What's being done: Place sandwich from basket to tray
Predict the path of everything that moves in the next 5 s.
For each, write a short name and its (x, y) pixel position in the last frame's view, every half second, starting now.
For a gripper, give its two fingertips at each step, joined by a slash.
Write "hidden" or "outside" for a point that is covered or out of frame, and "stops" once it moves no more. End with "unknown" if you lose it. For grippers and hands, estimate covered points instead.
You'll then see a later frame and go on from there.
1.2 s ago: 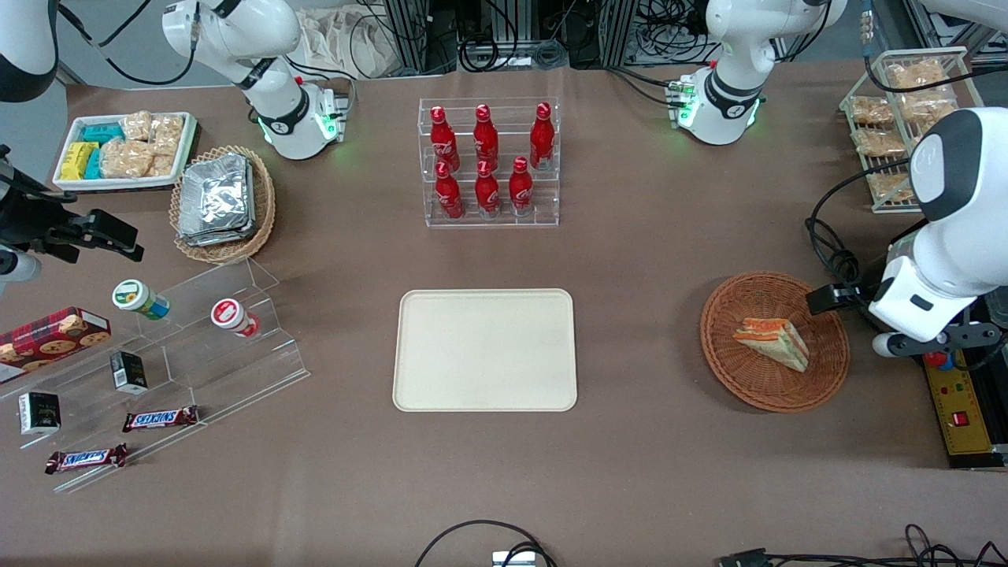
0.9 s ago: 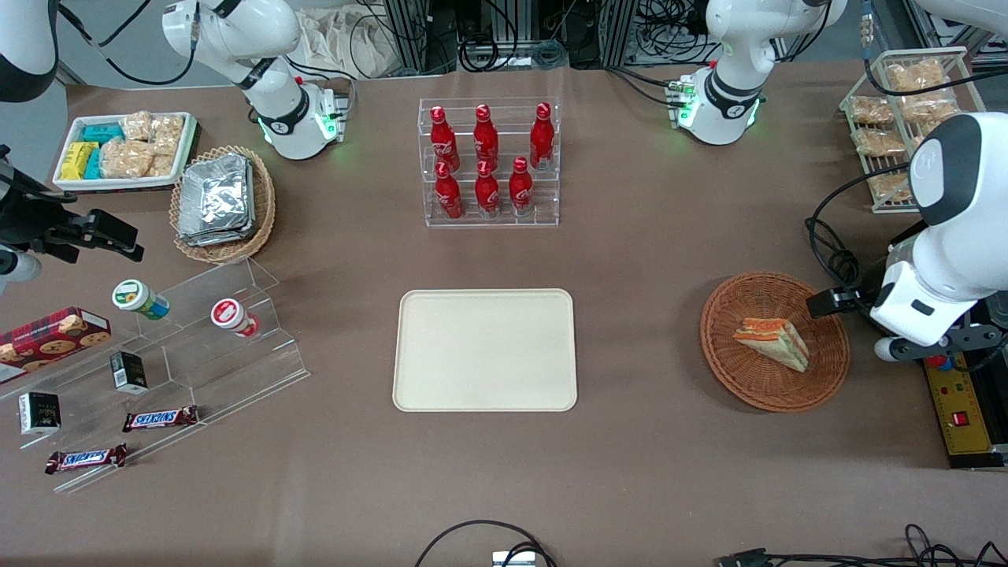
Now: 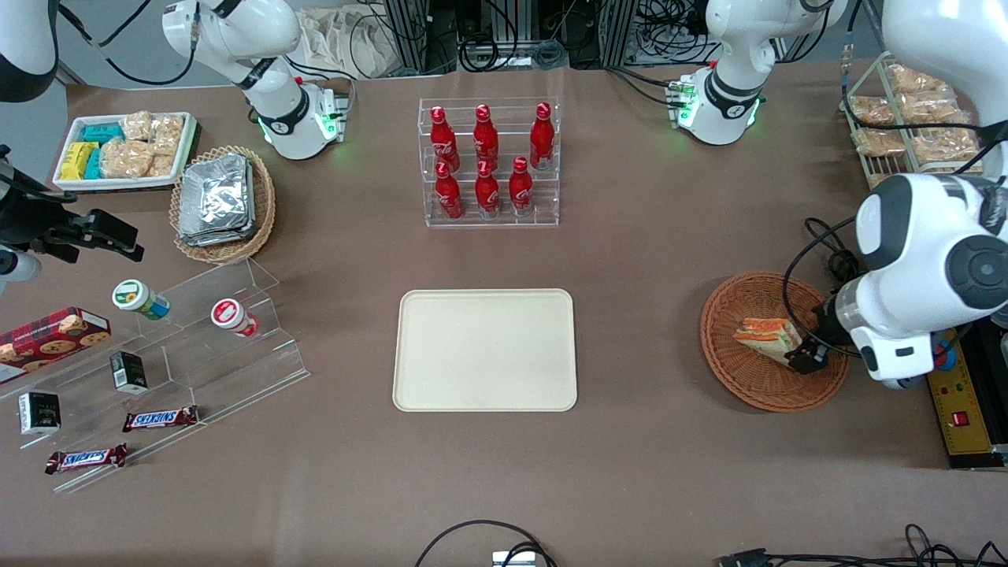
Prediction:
triangular sandwich: (775, 342) (775, 342) (775, 342) (775, 342) (776, 339) (778, 336) (781, 333) (786, 331) (778, 336) (709, 343) (604, 346)
gripper: (793, 357)/(817, 314) (780, 348)/(802, 306) (772, 343)/(794, 304) (768, 343)/(788, 305) (772, 339)/(790, 302) (778, 335)/(793, 299) (774, 331)/(781, 310) (783, 327)/(787, 317) (790, 329)/(795, 323) (711, 330)/(718, 325) (601, 326)/(608, 323)

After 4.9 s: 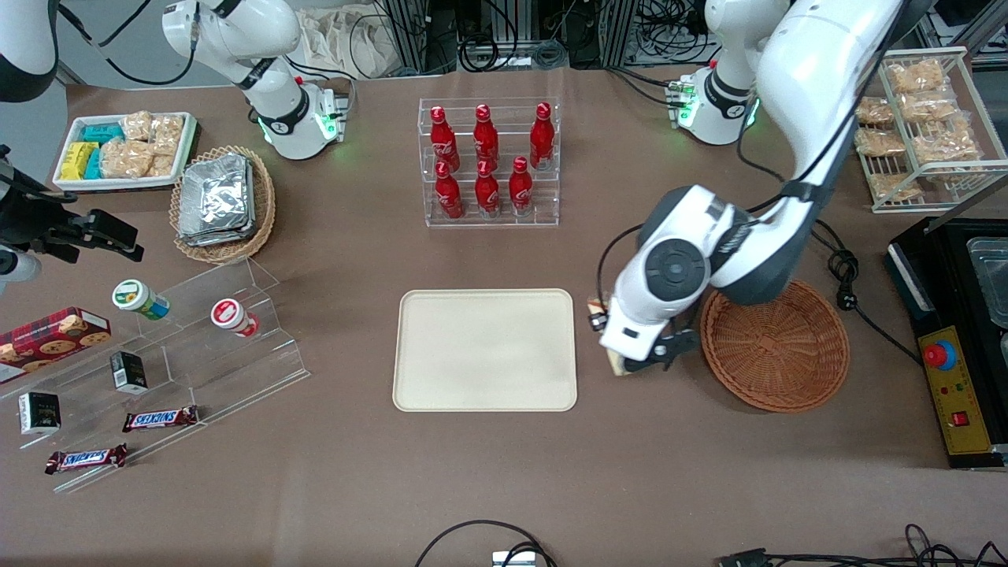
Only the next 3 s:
triangular sandwich: (616, 340) (577, 359) (560, 362) stops
gripper: (616, 322)/(624, 319) (561, 339)/(568, 338) (558, 343)/(565, 342) (549, 345)/(571, 342) (540, 344)/(584, 339) (580, 304)/(628, 300) (629, 285)/(680, 281)

